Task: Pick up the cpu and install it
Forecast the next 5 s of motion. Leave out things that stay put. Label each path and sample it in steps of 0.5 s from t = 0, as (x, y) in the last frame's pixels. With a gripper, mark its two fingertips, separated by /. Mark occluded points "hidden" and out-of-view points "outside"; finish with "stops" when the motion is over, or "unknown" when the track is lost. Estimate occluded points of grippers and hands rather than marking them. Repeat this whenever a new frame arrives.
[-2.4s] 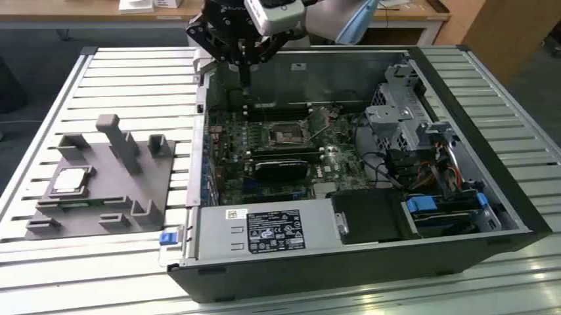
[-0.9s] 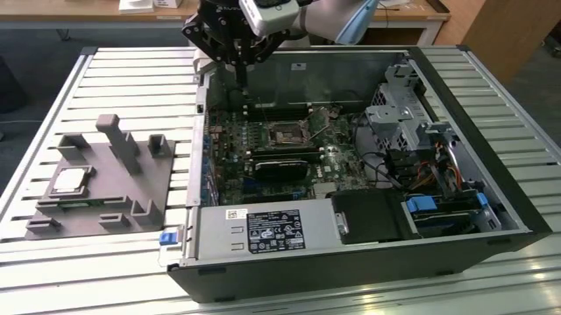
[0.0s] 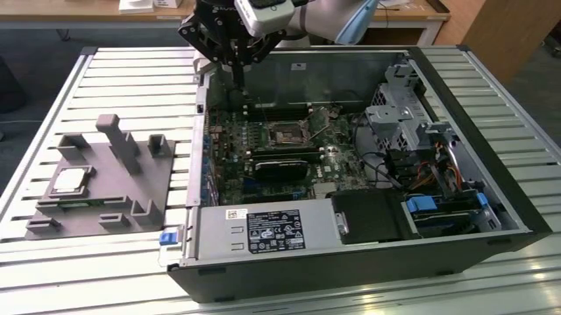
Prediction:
gripper: (241, 93)/(240, 93) (239, 94)/(238, 94) (237, 94)/(236, 94) (234, 94)/(234, 94) (232, 95)/(232, 95) (230, 95)/(229, 95) (227, 95)/(227, 95) (225, 96)/(224, 96) (223, 96)/(222, 96) stops

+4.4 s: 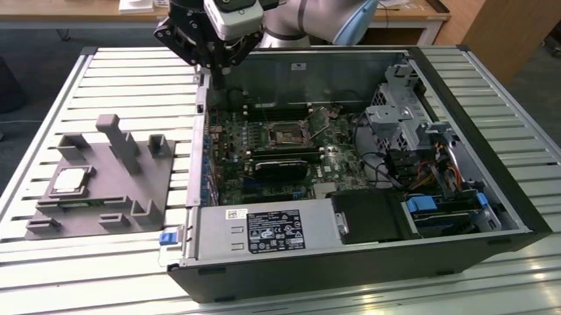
gripper: (221, 96)/(221, 96) (220, 96)/(219, 96) (218, 97)/(218, 97) (216, 97)/(216, 97) (214, 98)/(213, 98) (211, 98)/(211, 98) (209, 98)/(209, 98) (207, 99)/(207, 99) (205, 99)/(205, 99) stops

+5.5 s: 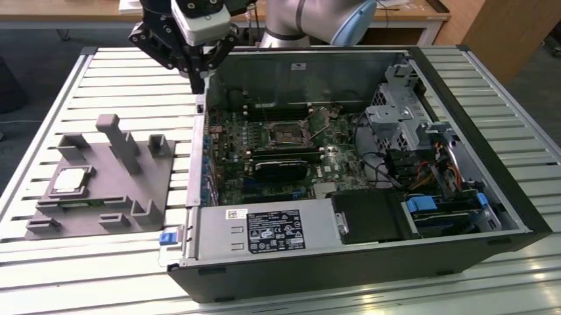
gripper: (201, 100)/(201, 100) (200, 100)/(199, 100) (198, 100)/(198, 100) (196, 101)/(196, 101) (195, 101)/(194, 101) (190, 102)/(190, 102) (186, 102)/(185, 102) (180, 103)/(180, 103) (176, 103)/(176, 103) (172, 104)/(171, 104) (168, 104)/(168, 104)

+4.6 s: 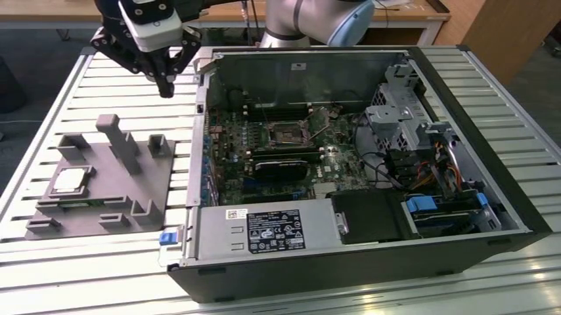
gripper: (171, 104)/(171, 104) (167, 104)/(167, 104) (164, 105)/(164, 105) (162, 105)/(161, 105) (159, 106)/(159, 106) (156, 106)/(156, 106) (152, 107)/(152, 107) (145, 107)/(145, 107) (140, 108)/(140, 108) (137, 108)/(136, 108) (133, 109)/(133, 109)

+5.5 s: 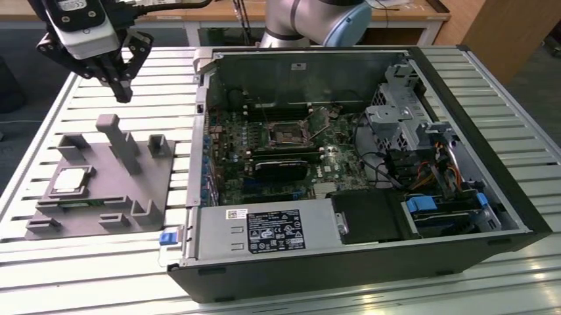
gripper: (129, 109)/(129, 109) (126, 109)/(126, 109) (123, 110)/(123, 110) (119, 110)/(119, 110) (112, 111)/(112, 111) (106, 112)/(105, 112) (102, 112)/(102, 112) (98, 113)/(97, 113) (94, 113)/(94, 113) (90, 114)/(90, 114) (87, 114)/(86, 114)

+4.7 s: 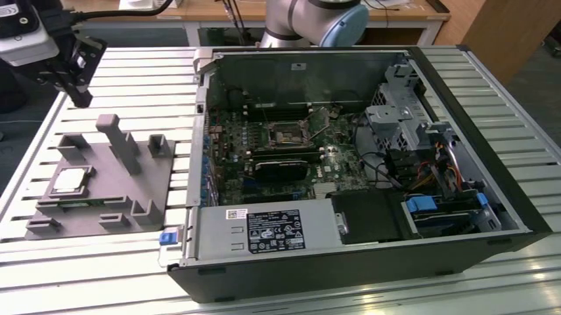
gripper: (89, 114)/(89, 114) (85, 115)/(84, 115) (81, 115)/(81, 115) (78, 116)/(77, 116) (75, 116)/(74, 116) (72, 116)/(72, 116) (69, 117)/(69, 117) (67, 117)/(66, 117) (63, 118)/(63, 118) (58, 119)/(58, 119) (47, 120)/(47, 120)

